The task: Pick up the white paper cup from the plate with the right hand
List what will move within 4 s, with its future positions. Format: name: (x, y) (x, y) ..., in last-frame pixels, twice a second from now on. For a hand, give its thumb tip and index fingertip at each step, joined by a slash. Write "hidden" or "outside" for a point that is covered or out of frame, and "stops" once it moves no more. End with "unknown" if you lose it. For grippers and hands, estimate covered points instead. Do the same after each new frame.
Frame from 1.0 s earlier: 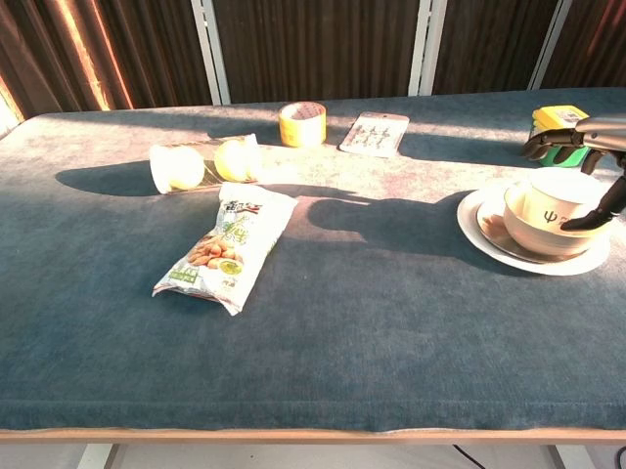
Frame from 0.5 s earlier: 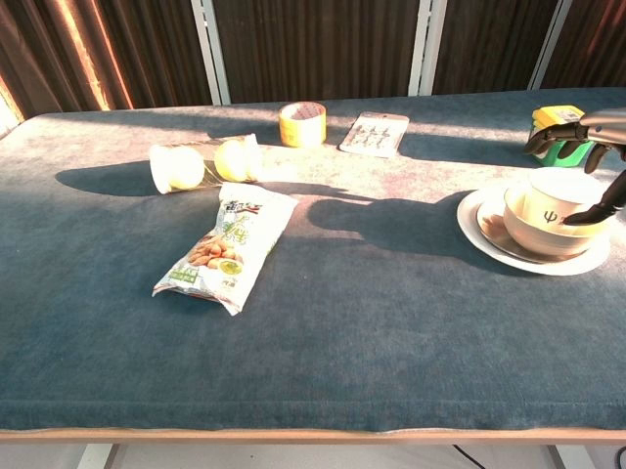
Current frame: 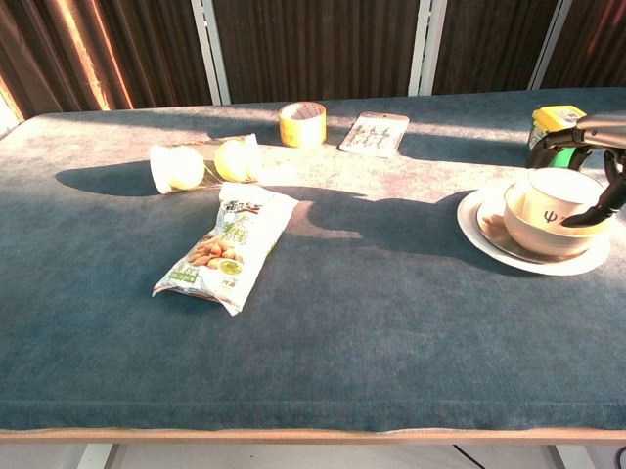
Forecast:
white paper cup: (560, 204) (566, 208) (576, 182) (538, 180) (504, 250) (495, 264) (486, 268) stops
right robot hand: (561, 224)/(528, 167) (561, 224)/(543, 176) (570, 193)/(556, 145) (535, 192)/(514, 135) (510, 260)/(477, 208) (513, 268)/(466, 211) (550, 212)/(491, 147) (608, 134)/(553, 107) outside

